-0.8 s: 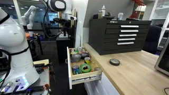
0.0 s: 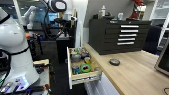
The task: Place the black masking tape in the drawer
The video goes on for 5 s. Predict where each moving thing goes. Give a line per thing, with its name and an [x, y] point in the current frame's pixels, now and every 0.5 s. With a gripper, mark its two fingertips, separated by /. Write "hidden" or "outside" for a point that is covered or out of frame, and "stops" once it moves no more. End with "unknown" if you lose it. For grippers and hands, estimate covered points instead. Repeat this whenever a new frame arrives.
gripper: [70, 39]/[66, 37] [78, 43]/[73, 41] [89, 46]/[83, 45] [89, 46]/[83, 45] [91, 48]/[85, 47] [98, 51]/[91, 49] [106, 52]/[99, 52] [113, 55]/[104, 55] [114, 59]/[105, 58] [112, 61]/[106, 60] [110, 61]/[108, 61]

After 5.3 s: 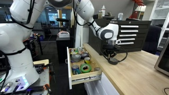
black masking tape roll: [113, 61] [110, 56] [100, 54] [90, 55] [83, 56] [80, 57] [78, 57] [79, 59] [80, 62] stops
gripper: [109, 60]/[108, 60] [106, 55]/[105, 55] [97, 54]/[96, 53] [88, 54]/[87, 54] [81, 55]/[80, 55] [77, 56]/[76, 56] [76, 56]/[75, 56] [78, 58]/[77, 58] [79, 60]/[78, 59] [81, 58]/[76, 57] [81, 54]/[76, 52]

